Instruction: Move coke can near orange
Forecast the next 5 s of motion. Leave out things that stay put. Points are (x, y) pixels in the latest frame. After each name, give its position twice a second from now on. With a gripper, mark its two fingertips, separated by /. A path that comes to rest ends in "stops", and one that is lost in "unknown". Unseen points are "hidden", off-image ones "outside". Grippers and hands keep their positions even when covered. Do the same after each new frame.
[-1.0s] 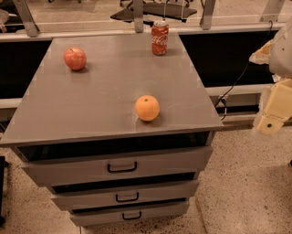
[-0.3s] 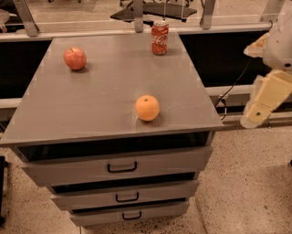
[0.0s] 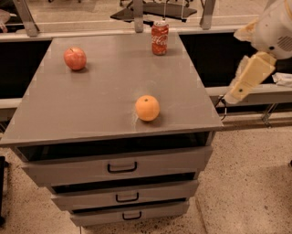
robot gripper with yellow fingers: (229, 100)/(235, 35) (217, 83)/(228, 22) (204, 76)/(222, 17) (175, 65)/(197, 19) (160, 54)/(186, 17) (155, 45)/(182, 16) (150, 42)/(180, 17) (148, 43)/(176, 21) (146, 44)/(172, 24) (149, 41)/(167, 27) (152, 38)/(163, 31)

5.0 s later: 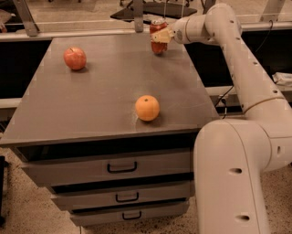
red coke can: (159, 37) (158, 35) (159, 38) (164, 43) (163, 53) (158, 65) (154, 73) (154, 77) (155, 80) (156, 83) (157, 85)
robot gripper with yellow fingers: (152, 38)/(163, 31) (151, 36)/(162, 28) (153, 40)/(163, 31) (158, 45)/(168, 35) (157, 55)/(167, 44) (153, 68)/(162, 56) (149, 75)/(158, 63) (149, 79)/(159, 66) (150, 82)/(160, 69) (154, 88)/(164, 65) (162, 86)/(173, 58)

